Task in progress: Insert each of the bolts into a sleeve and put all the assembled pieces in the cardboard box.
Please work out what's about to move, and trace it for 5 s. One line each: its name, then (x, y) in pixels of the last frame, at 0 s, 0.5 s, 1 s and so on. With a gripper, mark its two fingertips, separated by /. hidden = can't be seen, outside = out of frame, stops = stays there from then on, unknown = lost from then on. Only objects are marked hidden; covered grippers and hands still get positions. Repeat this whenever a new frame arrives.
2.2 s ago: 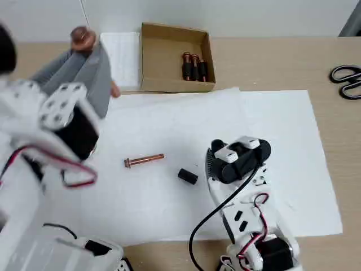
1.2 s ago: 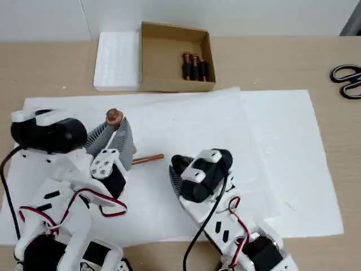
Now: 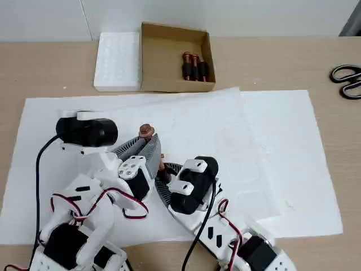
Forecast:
copper bolt: (154, 148) (159, 152) (162, 158) (165, 164) (168, 169) (170, 172) (172, 175) (177, 171) (207, 151) (234, 128) (236, 94)
black sleeve: (165, 176) (168, 174) hidden hidden hidden hidden (173, 174) (176, 169) (207, 148) (235, 125) (235, 91)
left gripper: (142, 135)/(157, 133) (146, 141)/(161, 139) (150, 147)/(165, 145) (154, 153)/(169, 152) (158, 159)/(173, 159) (152, 149)/(172, 151) (147, 139)/(171, 144) (134, 121)/(161, 121) (120, 94)/(146, 88) (117, 71)/(141, 66) (109, 60)/(131, 57)
right gripper: (155, 177)/(168, 164) (159, 176)/(170, 161) (161, 175)/(172, 160) (162, 174)/(174, 160) (164, 174)/(175, 159) (163, 174)/(174, 159) (162, 174)/(174, 158) (166, 169)/(180, 156) (197, 147)/(212, 138) (224, 122)/(241, 119) (225, 92)/(243, 92)

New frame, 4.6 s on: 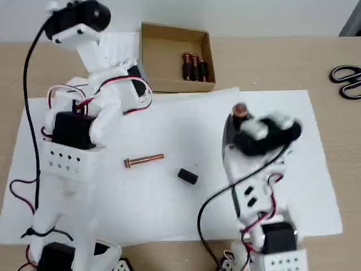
copper bolt: (239, 124) (236, 94) hidden hidden hidden hidden (179, 67) stops
black sleeve: (240, 121) (235, 91) hidden hidden hidden hidden (179, 64) stops
left gripper: (117, 67)/(140, 62) (109, 61)/(132, 58) (112, 67)/(135, 63) (113, 70)/(135, 68) (113, 72)/(135, 69) (109, 76)/(131, 74) (105, 81)/(128, 78) (105, 92)/(127, 89) (103, 105)/(125, 101) (93, 108)/(116, 103) (86, 117)/(109, 112)
right gripper: (230, 117)/(246, 115) (221, 88)/(238, 87) (203, 66)/(216, 64) (182, 58)/(193, 56) (174, 66)/(186, 63) (178, 67)/(191, 65) (181, 69)/(197, 66) (181, 92)/(198, 87) (178, 127)/(194, 120) (175, 155)/(190, 146) (175, 170)/(190, 160)

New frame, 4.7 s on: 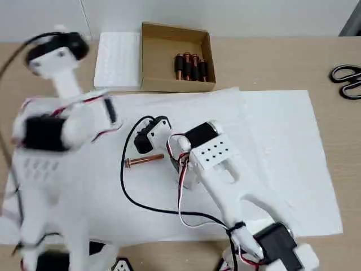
left gripper: (89, 110)/(112, 104) (84, 123)/(107, 117) (80, 136)/(103, 131) (78, 144)/(100, 139) (78, 144)/(100, 139) (78, 142)/(100, 137) (82, 140)/(104, 134) (96, 147)/(115, 141) (99, 154)/(114, 149) (101, 162)/(114, 155) (115, 175)/(126, 168)
right gripper: (174, 166)/(189, 156) (177, 172)/(190, 163) (179, 178)/(192, 170) (181, 181)/(192, 174) (180, 179)/(191, 173) (189, 155)/(200, 150) (211, 140)/(223, 135) (244, 146)/(258, 143) (260, 164)/(274, 163) (269, 168)/(283, 168) (270, 168)/(285, 168)

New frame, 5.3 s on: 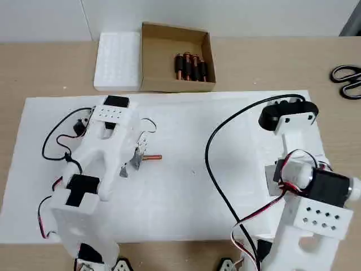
copper bolt: (142, 158) (143, 159) (143, 159) (139, 159) (136, 161) (136, 162) (136, 164) (136, 165) (135, 171) (132, 178) (129, 182)
white paper sheet: (164, 166) (164, 166) (164, 166) (160, 169) (158, 171) (158, 171) (158, 172) (158, 172) (157, 174) (156, 175) (154, 176)
left gripper: (126, 177)/(137, 170) (135, 162)/(148, 154) (137, 161)/(149, 152) (133, 166)/(145, 157) (131, 167)/(142, 158) (128, 165)/(140, 157) (126, 167)/(138, 160) (124, 170)/(136, 162) (122, 177)/(133, 169) (120, 181)/(130, 174) (120, 182)/(126, 177)

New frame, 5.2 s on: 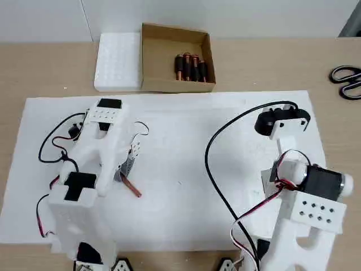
copper bolt: (128, 184) (131, 152) (143, 126) (138, 119) (127, 124) (126, 143) (128, 140) (144, 145) (157, 148) (160, 147) (161, 148)
black sleeve: hidden hidden hidden (245, 153) (236, 154) (219, 159) (202, 157) (187, 160) (177, 165) (173, 169) (174, 168)
left gripper: (120, 182)/(125, 178) (120, 148)/(127, 146) (133, 116)/(141, 113) (127, 104)/(139, 102) (113, 112)/(129, 110) (111, 135)/(126, 131) (110, 135)/(126, 130) (126, 138)/(143, 134) (138, 140)/(156, 137) (142, 140)/(160, 136) (143, 140)/(161, 138)
right gripper: (267, 172)/(281, 172) (267, 172)/(281, 172) (255, 168)/(270, 165) (236, 160)/(253, 155) (227, 160)/(244, 154) (211, 162)/(228, 156) (193, 160)/(209, 153) (177, 163)/(193, 155) (167, 168)/(183, 158) (164, 171)/(179, 161) (164, 170)/(179, 160)

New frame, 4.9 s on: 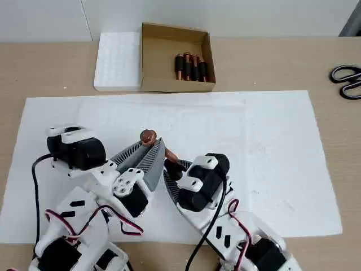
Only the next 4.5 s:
copper bolt: (161, 148) (161, 149) (166, 154) (171, 159) (176, 164) (178, 170) (180, 171) (194, 154) (207, 130) (203, 94)
black sleeve: (173, 169) (177, 166) (178, 167) (179, 168) (180, 169) hidden (178, 169) (192, 151) (206, 127) (202, 91)
left gripper: (143, 140)/(161, 138) (143, 140)/(161, 138) (150, 145)/(167, 143) (157, 150)/(173, 149) (162, 153)/(180, 154) (159, 149)/(188, 157) (148, 134)/(178, 141) (130, 102)/(160, 103) (116, 70)/(146, 65) (126, 56)/(152, 52)
right gripper: (164, 171)/(179, 160) (166, 168)/(182, 158) (168, 168)/(182, 158) (169, 169)/(182, 159) (170, 170)/(183, 159) (169, 170)/(182, 160) (167, 170)/(181, 158) (182, 153)/(197, 143) (196, 130)/(211, 121) (193, 97)/(208, 90)

